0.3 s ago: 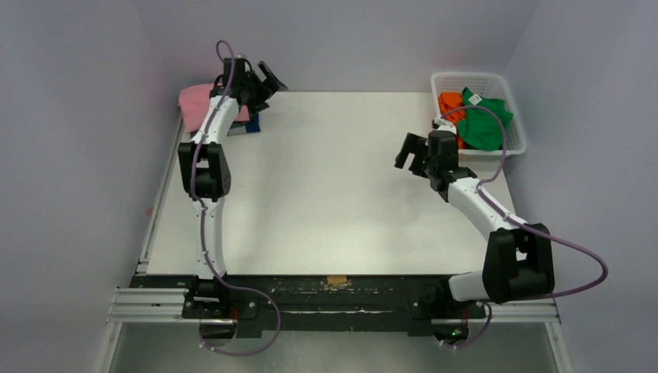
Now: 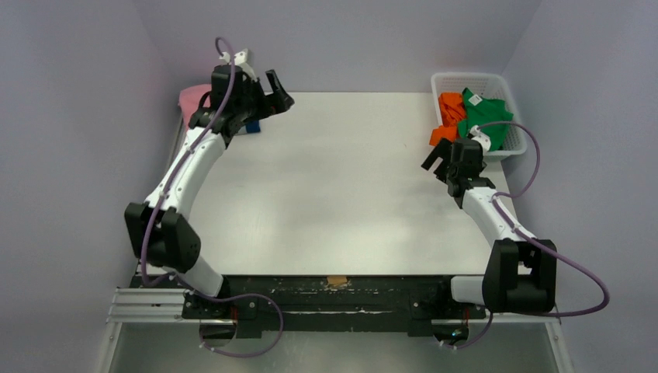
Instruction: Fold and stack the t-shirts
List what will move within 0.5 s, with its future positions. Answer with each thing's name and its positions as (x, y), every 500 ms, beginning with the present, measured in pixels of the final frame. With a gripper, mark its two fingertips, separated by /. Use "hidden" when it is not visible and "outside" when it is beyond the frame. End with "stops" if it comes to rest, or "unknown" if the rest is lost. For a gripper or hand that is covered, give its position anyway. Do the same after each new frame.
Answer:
robot's left gripper: (264, 109)/(289, 101) (218, 185)/(246, 174)

